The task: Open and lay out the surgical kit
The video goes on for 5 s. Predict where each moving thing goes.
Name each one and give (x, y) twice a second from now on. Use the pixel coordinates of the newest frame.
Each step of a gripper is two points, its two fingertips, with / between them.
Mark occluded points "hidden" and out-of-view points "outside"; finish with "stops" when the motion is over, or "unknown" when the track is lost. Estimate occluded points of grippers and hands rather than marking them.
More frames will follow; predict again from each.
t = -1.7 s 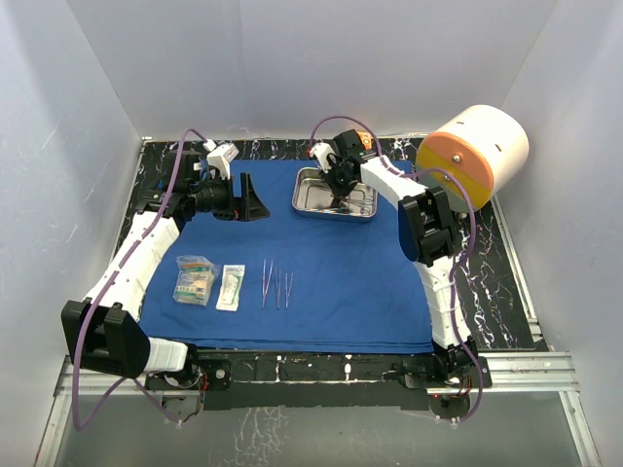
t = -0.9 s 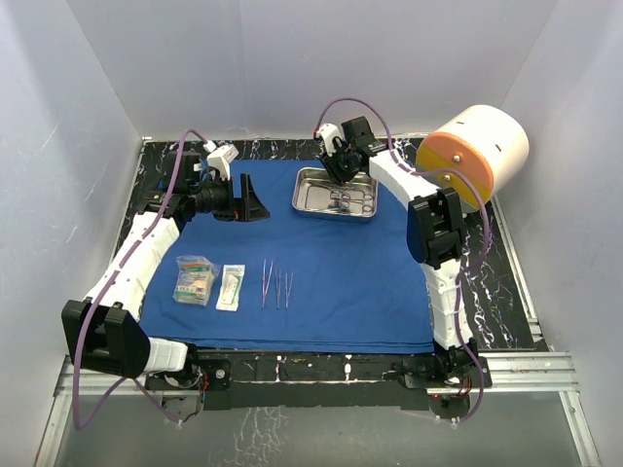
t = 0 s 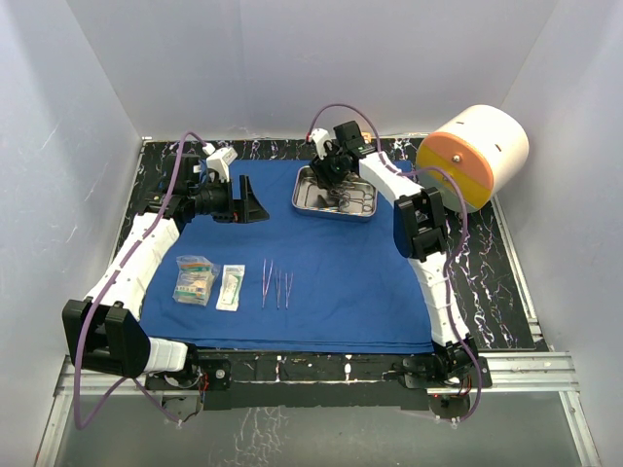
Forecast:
steel ring-handled forceps: (333, 193) (330, 191) (328, 190) (326, 185) (323, 165) (319, 164) (320, 164) (320, 165) (320, 171) (317, 208) (324, 272)
robot's left gripper: (247, 214)/(268, 215) (246, 214)/(268, 214) (246, 213)/(267, 214) (245, 213)/(267, 213) (247, 202)/(267, 201) (277, 169)/(290, 162) (305, 163)/(316, 155) (310, 158)/(314, 155) (313, 155)/(314, 155) (313, 186)/(314, 185) (326, 251)/(327, 251)
robot's right gripper: (320, 187)/(329, 177) (322, 189)/(326, 185) (325, 190)/(327, 188) (325, 185)/(327, 183) (325, 166)/(328, 164) (322, 168)/(326, 166) (319, 171)/(322, 169) (316, 173)/(320, 172) (316, 175)/(320, 174) (309, 185)/(330, 168) (365, 182)/(386, 169)

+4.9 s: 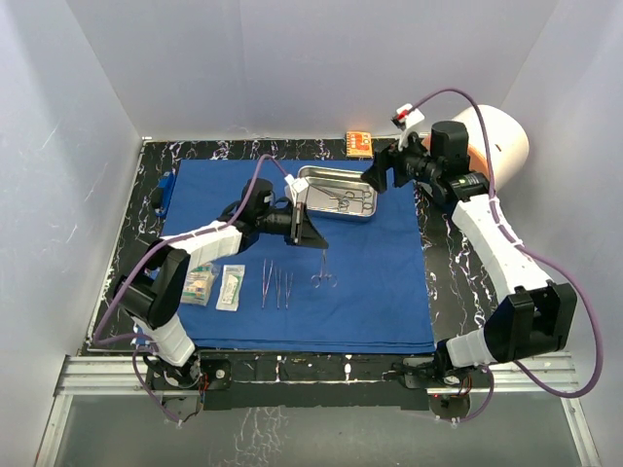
steel ring-handled forceps: (324, 270) (323, 279) (321, 288) (315, 289) stops
robot's left gripper: (327, 244)/(328, 244) (327, 260)/(327, 261) (327, 265)/(327, 265) (320, 266)/(320, 266) (321, 267)/(321, 267) (317, 271)/(319, 271) (315, 272)/(319, 273) (313, 268)/(319, 269) (309, 255)/(316, 259) (288, 217)/(304, 230) (254, 196)/(276, 209)
robot's right gripper: (360, 175)/(382, 161) (372, 208)/(390, 196) (371, 209)/(388, 197) (371, 210)/(388, 199) (370, 211)/(387, 199) (370, 211)/(386, 199) (370, 211)/(386, 200) (370, 211)/(386, 200) (369, 211)/(385, 201) (339, 193)/(354, 180) (324, 192)/(335, 183)

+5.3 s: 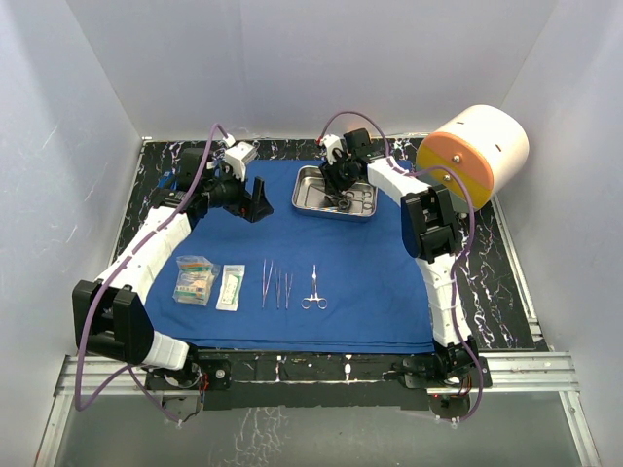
robot's left gripper: (251, 197)/(273, 209) (248, 196)/(270, 207) (246, 196)/(268, 208) (247, 198)/(268, 209) (245, 197)/(267, 208) (243, 197)/(265, 207) (241, 196)/(263, 206) stops
robot's right gripper: (326, 193)/(333, 187) (331, 186)/(333, 185) (333, 186)/(334, 185) (324, 181)/(330, 175) (320, 185)/(323, 182) (318, 180)/(319, 179) (328, 179)/(333, 174) (338, 200)/(346, 193) (338, 202)/(344, 197) (341, 198)/(343, 196) (342, 193)/(343, 192)

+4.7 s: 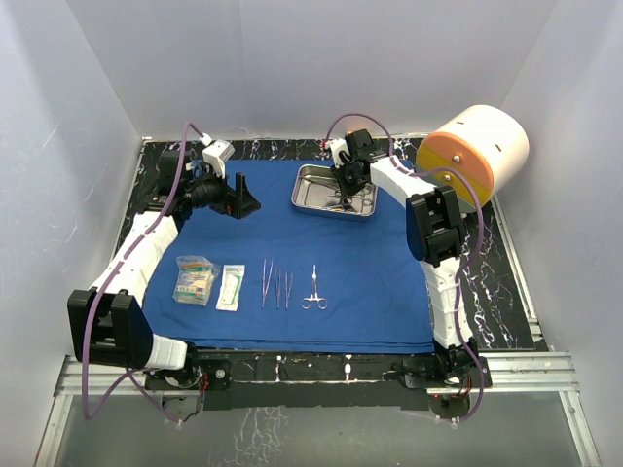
robot's left gripper: (238, 195)/(260, 204) (238, 196)/(260, 205) (237, 196)/(259, 205) (237, 196)/(258, 205) (236, 195)/(258, 204) (235, 195)/(257, 203) (235, 197)/(257, 206) (244, 195)/(264, 199) (266, 205)/(284, 208) stops
robot's right gripper: (342, 196)/(343, 195) (340, 188)/(342, 187) (339, 187)/(343, 184) (340, 192)/(345, 189) (340, 191)/(343, 189) (340, 190)/(342, 189) (338, 181)/(340, 180) (343, 195)/(345, 195) (344, 193)/(347, 191) (337, 203)/(350, 190) (340, 215)/(347, 206)

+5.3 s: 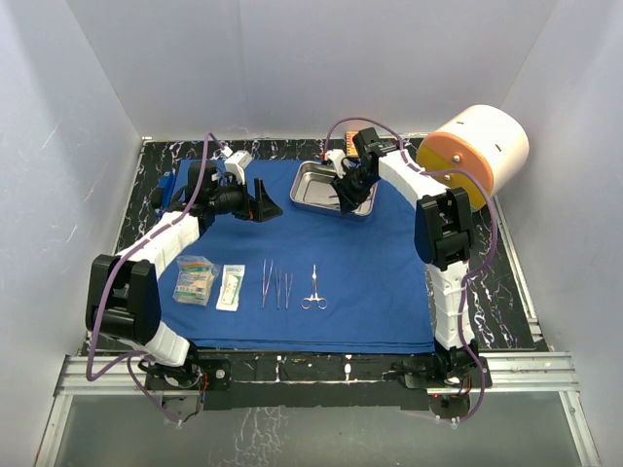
long steel ring-handled forceps: (335, 199) (334, 199) (333, 199) (331, 182) (325, 164) (318, 159) (314, 165) (310, 168) (308, 171) (301, 191) (307, 250)
robot's left gripper: (264, 207)/(282, 211) (264, 206)/(282, 211) (264, 206)/(282, 211) (264, 206)/(282, 210) (268, 198)/(285, 202) (281, 156)/(295, 151) (291, 153)/(302, 145) (298, 146)/(302, 142) (302, 145)/(303, 144) (299, 163)/(300, 162) (313, 224)/(315, 224)
robot's right gripper: (342, 213)/(346, 208) (342, 208)/(345, 204) (343, 201)/(344, 200) (342, 188)/(344, 187) (336, 171)/(337, 170) (332, 163)/(333, 162) (323, 168)/(324, 167) (320, 169)/(322, 168) (318, 179)/(320, 178) (314, 191)/(326, 180) (353, 189)/(368, 176)

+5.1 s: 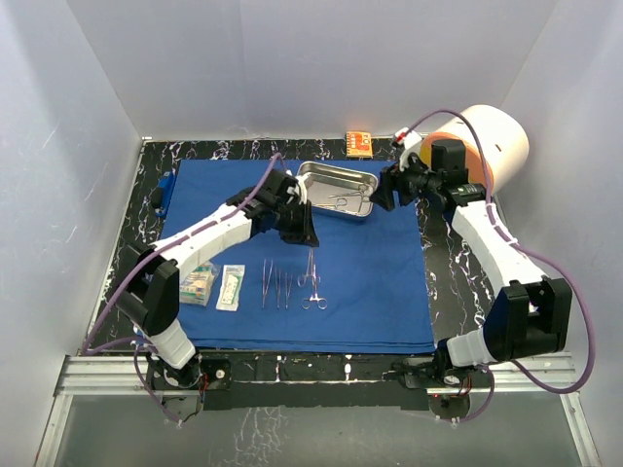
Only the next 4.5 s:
long steel ring-handled forceps: (310, 270) (314, 293) (312, 292) (311, 291) (315, 289) stops
robot's left gripper: (315, 243)/(317, 243) (318, 270)/(321, 270) (313, 268)/(315, 268) stops
robot's right gripper: (369, 197)/(385, 186) (385, 217)/(401, 209) stops

